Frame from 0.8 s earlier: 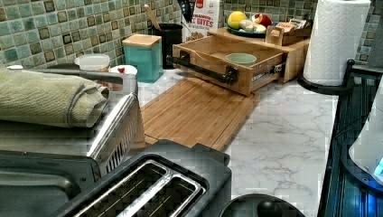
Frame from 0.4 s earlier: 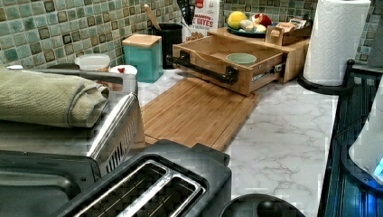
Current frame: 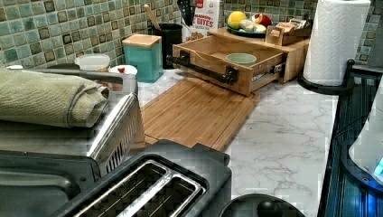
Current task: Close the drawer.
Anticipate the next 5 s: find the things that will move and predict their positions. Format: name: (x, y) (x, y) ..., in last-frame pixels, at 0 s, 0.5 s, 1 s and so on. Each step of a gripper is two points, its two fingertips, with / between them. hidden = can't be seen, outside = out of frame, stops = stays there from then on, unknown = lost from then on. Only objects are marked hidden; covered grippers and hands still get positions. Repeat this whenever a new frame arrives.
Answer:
wooden drawer with black handle: (228, 63) (228, 63) (228, 63) (228, 63) (228, 63) (228, 63) (228, 63) (230, 62) (234, 61) (245, 57) (258, 52)
black robot gripper: (188, 25)/(191, 25) (186, 43)/(189, 43) (184, 61)/(187, 61) (183, 75)/(186, 75) (184, 74)/(188, 74) (183, 74)/(186, 74) (183, 75)/(187, 75) (192, 77)/(196, 77) (198, 75)/(201, 75) (209, 70)/(213, 70) (227, 62)/(230, 62)

